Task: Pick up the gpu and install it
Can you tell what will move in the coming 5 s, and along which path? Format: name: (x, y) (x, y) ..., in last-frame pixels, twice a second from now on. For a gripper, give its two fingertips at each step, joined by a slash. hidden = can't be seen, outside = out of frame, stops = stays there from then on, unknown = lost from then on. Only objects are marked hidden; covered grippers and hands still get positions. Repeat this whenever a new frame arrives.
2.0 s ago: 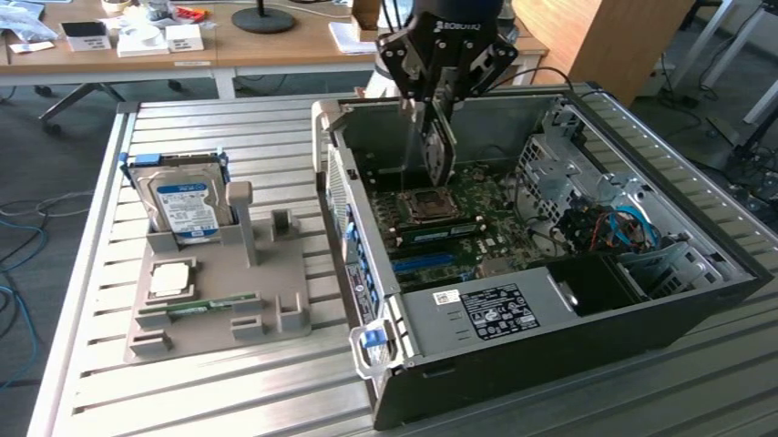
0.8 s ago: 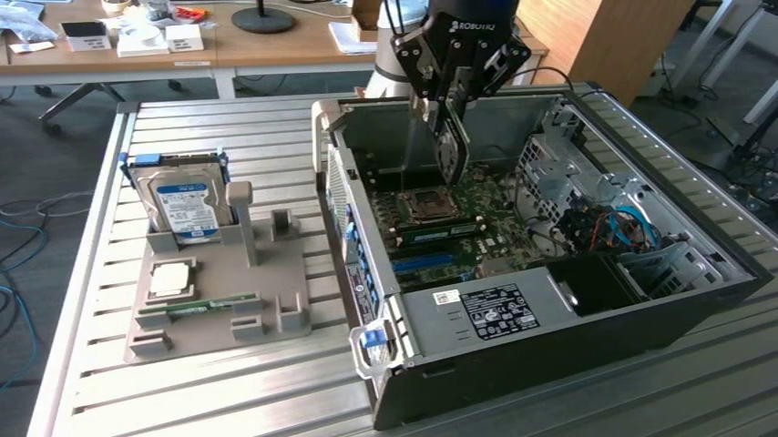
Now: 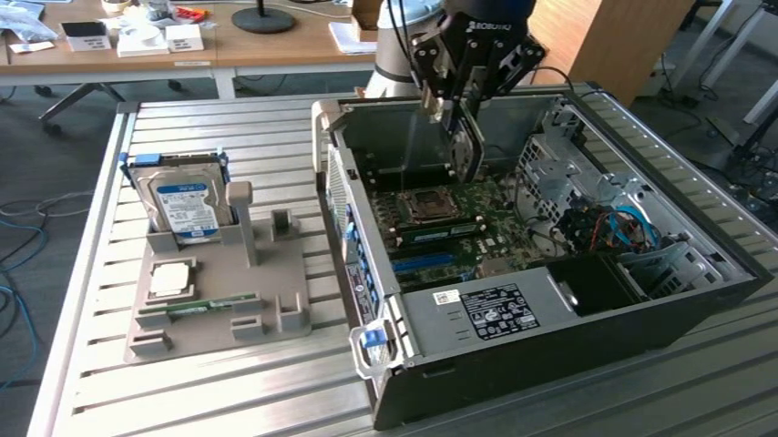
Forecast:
graphics card with black fan: (461, 131) (474, 129) (489, 127) (502, 125) (511, 123) (516, 122) (521, 122) (528, 120) (538, 119) (547, 117) (556, 115)
gripper: (469, 121)/(454, 122) (484, 119)/(469, 120) (499, 117)/(484, 118) (511, 116)/(497, 117) (517, 115)/(503, 116) (525, 114)/(511, 115) (529, 114)/(516, 115) (539, 112)/(526, 114) (551, 111)/(538, 112) (564, 110)/(551, 111) (572, 109)/(560, 110)

